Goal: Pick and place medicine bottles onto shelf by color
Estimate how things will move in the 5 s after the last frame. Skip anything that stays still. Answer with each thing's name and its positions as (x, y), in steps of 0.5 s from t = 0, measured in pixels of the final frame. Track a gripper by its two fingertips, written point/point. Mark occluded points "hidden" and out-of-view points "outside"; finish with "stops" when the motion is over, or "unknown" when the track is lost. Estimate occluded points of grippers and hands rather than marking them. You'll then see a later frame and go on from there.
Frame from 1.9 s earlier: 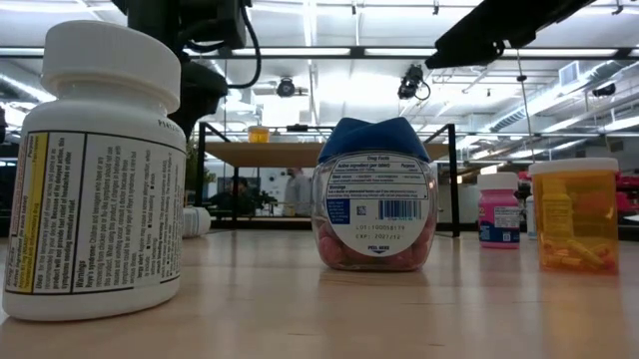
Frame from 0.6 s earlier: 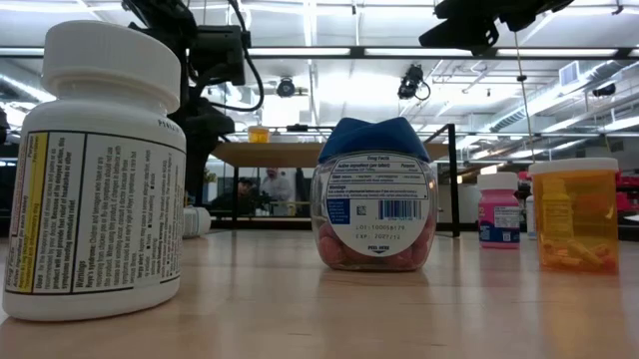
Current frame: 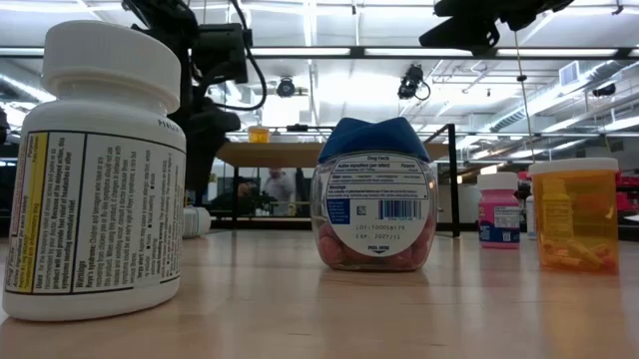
small white bottle with blue label: (188, 221) (188, 221) (188, 221) (193, 222) (212, 188) (245, 122) (262, 95) (259, 104) (255, 114) (253, 121) (256, 120)
robot's left gripper: (166, 198)/(201, 195) (157, 222)/(191, 226) (160, 239)/(192, 245) (168, 241)/(190, 244) (201, 210)/(221, 206) (260, 118)/(278, 110) (262, 103)/(284, 100) (249, 108)/(272, 106) (243, 129)/(268, 129) (244, 135)/(276, 136) (248, 104)/(286, 103)
robot's right gripper: (434, 15)/(420, 44) (435, 15)/(421, 46) (435, 15)/(421, 46) (439, 19)/(426, 52) (442, 19)/(428, 55) (445, 27)/(433, 64) (451, 21)/(437, 61) (459, 13)/(443, 54) (458, 13)/(443, 54) (472, 4)/(452, 50) (478, 1)/(457, 49)

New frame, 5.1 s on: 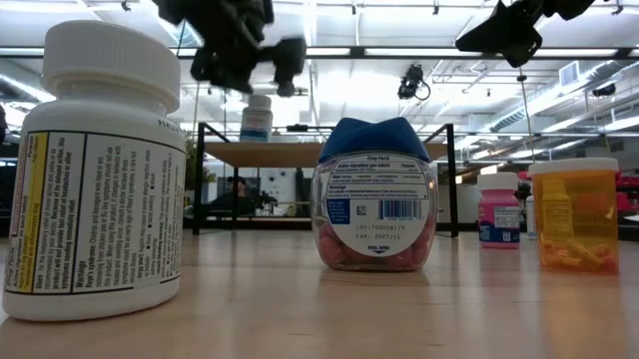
small white bottle with blue label: (257, 120) (257, 120) (257, 121) (254, 121) (248, 122) (246, 123) stops
robot's left gripper: (254, 91)/(292, 89) (269, 52)/(306, 48) (281, 100)/(283, 100) (274, 117)/(275, 117) (266, 123)/(267, 123) (270, 124)/(271, 124) (252, 133)/(252, 133) (240, 136)/(241, 136) (243, 133)/(243, 133) (245, 90)/(246, 90) (222, 133)/(223, 133)
robot's right gripper: (478, 1)/(457, 49) (478, 1)/(457, 49) (478, 1)/(457, 49) (473, 9)/(452, 49) (472, 9)/(452, 49) (472, 9)/(452, 49) (472, 8)/(452, 50) (477, 4)/(456, 48) (477, 3)/(456, 48) (471, 5)/(453, 49) outside/(446, 49)

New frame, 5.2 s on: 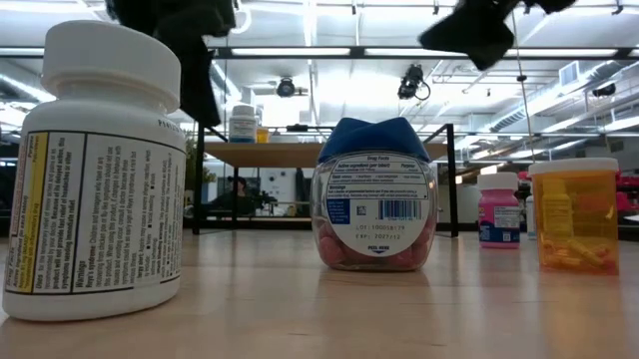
clear tablet bottle with blue cap: (374, 196) (374, 196) (372, 197) (355, 146) (350, 105) (345, 70) (324, 104) (305, 118) (310, 125) stops
robot's left gripper: (211, 127)/(217, 125) (209, 97)/(228, 91) (226, 79)/(249, 80) (229, 100)/(241, 102) (252, 95)/(256, 90) (276, 97)/(280, 94) (267, 100)/(271, 98) (253, 98)/(256, 96) stops
robot's right gripper: outside/(420, 47) (395, 90)/(378, 133) (365, 172)/(365, 192) (351, 147)/(353, 158) (341, 64)/(349, 74) (342, 58)/(349, 66) (316, 94)/(323, 100) (297, 110)/(304, 114) (302, 117)/(309, 122) (303, 117)/(308, 121) (307, 125)/(312, 130)

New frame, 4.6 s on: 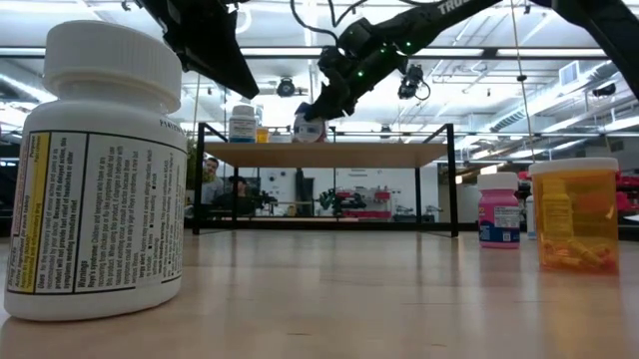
robot's right gripper: (304, 116)/(309, 121) (306, 125)/(310, 130) (304, 122)/(309, 129) (310, 106)/(317, 114) (331, 114)/(337, 122) (331, 116)/(335, 120) (332, 119)/(333, 120) (330, 128)/(331, 129) (324, 123)/(325, 124) (318, 118)/(318, 119) (323, 124)/(324, 125)

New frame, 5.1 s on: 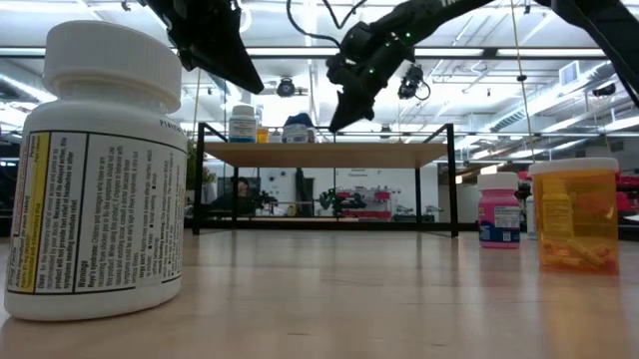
robot's left gripper: (260, 92)/(261, 91) (262, 90)/(263, 89) (262, 90)/(262, 90) (261, 91)/(261, 91) (260, 92)/(260, 91) (255, 96)/(256, 95) (214, 107)/(214, 106) (197, 92)/(197, 91) (200, 93)/(199, 92) (211, 99)/(210, 98) (210, 98)/(210, 98)
robot's right gripper: (329, 129)/(329, 130) (310, 118)/(311, 119) (300, 108)/(301, 109) (300, 117)/(300, 118) (310, 125)/(311, 126) (321, 127)/(321, 128) (376, 100)/(374, 110) (456, 76)/(444, 94) (487, 107)/(482, 121) (493, 145)/(487, 154) (494, 174)/(488, 178)

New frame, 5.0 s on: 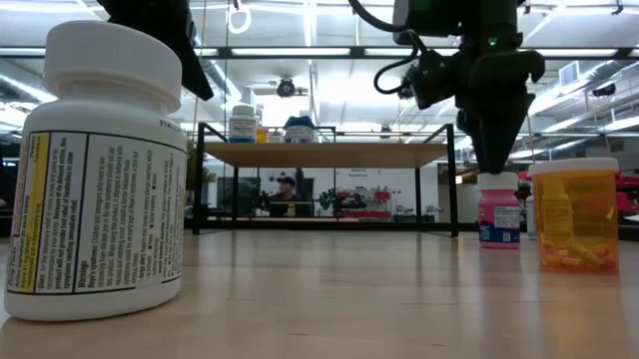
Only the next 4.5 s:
pink bottle with white cap: (499, 210) (499, 210) (498, 209) (491, 201) (418, 119) (399, 111) (397, 121) (392, 122) (388, 123) (381, 123)
robot's right gripper: (494, 174)/(488, 178) (518, 201)/(509, 203) (501, 194)/(493, 198) (490, 183)/(484, 187) (403, 83)/(407, 90) (398, 102)/(404, 108) (389, 101)/(398, 109) (409, 93)/(417, 100) (409, 120)/(411, 121) (391, 117)/(392, 117)

